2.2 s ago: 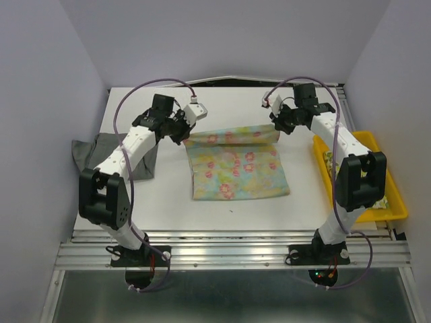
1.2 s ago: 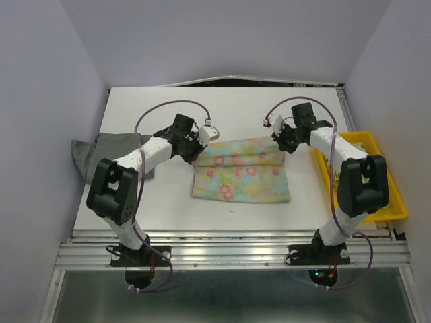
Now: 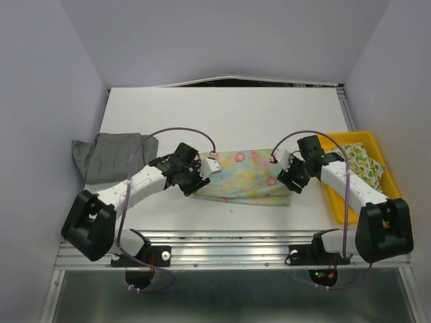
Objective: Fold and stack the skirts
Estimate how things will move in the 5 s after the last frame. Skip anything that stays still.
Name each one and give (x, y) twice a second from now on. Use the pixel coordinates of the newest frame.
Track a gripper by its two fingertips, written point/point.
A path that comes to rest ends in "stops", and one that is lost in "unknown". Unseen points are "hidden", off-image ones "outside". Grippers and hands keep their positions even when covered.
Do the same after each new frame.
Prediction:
pastel floral skirt: (242, 178) (242, 178) (242, 175) (234, 163) (230, 157) (232, 156) stops
robot's left gripper: (193, 183)/(197, 191) (200, 177)/(202, 181) (197, 188)/(198, 191) (219, 196)/(220, 199) (227, 158)/(231, 167) (185, 158)/(191, 170) (178, 164)/(183, 181) (200, 170)/(200, 190) (217, 166)/(217, 184) (222, 171)/(221, 184) (220, 177)/(219, 190)
robot's right gripper: (288, 188)/(294, 176) (278, 173)/(282, 167) (277, 189)/(281, 184) (258, 143)/(262, 138) (245, 137)/(252, 131) (237, 174)/(242, 169) (248, 166)/(254, 159) (238, 159)/(244, 154) (237, 162)/(243, 158) stops

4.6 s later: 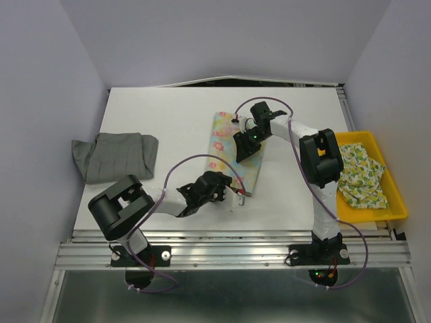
pastel floral skirt: (236, 154) (234, 154) (234, 155) (234, 156) (233, 156) (233, 156) (233, 158) (233, 160) (233, 160) (233, 162) (233, 165)
robot's left gripper: (221, 173)/(221, 184) (221, 176)/(220, 189) (225, 172)/(224, 188) (231, 178)/(230, 192) (230, 184)/(229, 194) (225, 186)/(225, 194) (224, 194)/(224, 194) (223, 190)/(222, 200) (211, 185)/(210, 203) (220, 181)/(221, 198) (233, 181)/(234, 197)
robot's right gripper: (238, 162)/(243, 158) (238, 162)/(243, 159) (238, 162)/(243, 159) (238, 163)/(243, 159) (237, 163)/(242, 160) (237, 164)/(242, 160) (237, 165)/(242, 162) (238, 168)/(243, 165) (238, 167)/(242, 165) (238, 169)/(241, 168) (237, 172)/(241, 171)

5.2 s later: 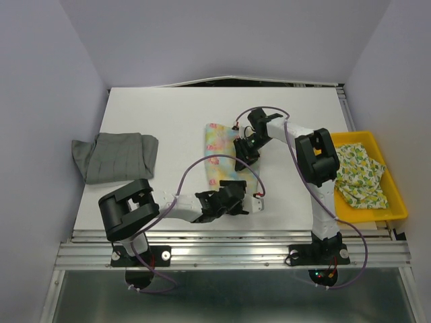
pastel floral skirt: (232, 166) (232, 166) (232, 166) (232, 166) (232, 167) (231, 168) (231, 171) (232, 173) (232, 184) (234, 184) (232, 190)
robot's left gripper: (233, 183)/(235, 200) (238, 188)/(241, 205) (227, 186)/(230, 200) (224, 187)/(227, 200) (223, 197)/(223, 198) (225, 192)/(226, 207) (225, 198)/(225, 201) (229, 205)/(229, 205) (223, 222)/(223, 222) (226, 216)/(226, 216) (230, 193)/(230, 193)
robot's right gripper: (237, 172)/(241, 172) (237, 172)/(241, 172) (237, 172)/(241, 172) (237, 173)/(241, 172) (237, 173)/(241, 172) (236, 174)/(241, 174) (236, 175)/(241, 174) (233, 169)/(243, 166) (237, 140)/(249, 133) (235, 151)/(240, 148) (227, 173)/(229, 171)

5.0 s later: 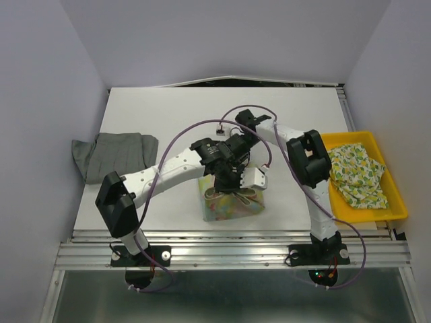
pastel floral skirt: (232, 190) (229, 194) (227, 196) (226, 199) (226, 199) (228, 197) (235, 189) (245, 181) (249, 177) stops
robot's left gripper: (230, 193)/(230, 193) (225, 182)/(225, 182) (224, 171)/(224, 178) (221, 159)/(222, 168) (206, 165)/(208, 168) (211, 184)/(212, 184) (212, 166)/(212, 166) (195, 132)/(207, 138) (175, 146)/(194, 148) (178, 161)/(195, 158) (180, 172)/(195, 167)
robot's right gripper: (227, 173)/(229, 171) (223, 181)/(225, 179) (223, 182)/(225, 179) (217, 171)/(221, 167) (236, 148)/(240, 145) (235, 186)/(238, 184) (244, 176)/(250, 175) (253, 165)/(264, 164) (232, 156)/(245, 151) (220, 165)/(231, 160) (224, 162)/(229, 160)

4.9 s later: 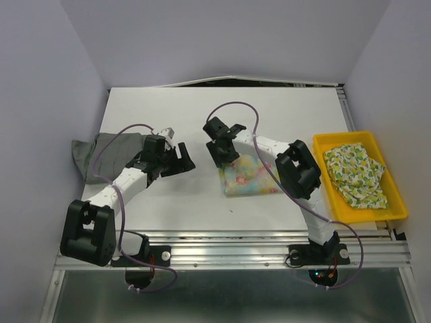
pastel floral skirt: (251, 175) (246, 172) (244, 169) (241, 167) (237, 165) (217, 157) (162, 140) (135, 140) (129, 148) (123, 154) (118, 154)
robot's left gripper: (179, 170)/(195, 166) (194, 176)/(209, 171) (207, 181)/(220, 175) (219, 177)/(230, 170) (222, 171)/(223, 171) (205, 159)/(205, 159) (154, 139)/(154, 139) (127, 139)/(127, 139) (111, 149)/(111, 149) (96, 153)/(107, 153) (66, 131)/(86, 133)
robot's right gripper: (221, 164)/(231, 159) (219, 161)/(219, 161) (215, 157)/(215, 157) (214, 154)/(214, 154) (208, 150)/(223, 151) (236, 132)/(254, 135) (239, 136)/(257, 139) (239, 137)/(257, 139) (239, 137)/(256, 139) (239, 138)/(257, 140) (243, 141)/(261, 141)

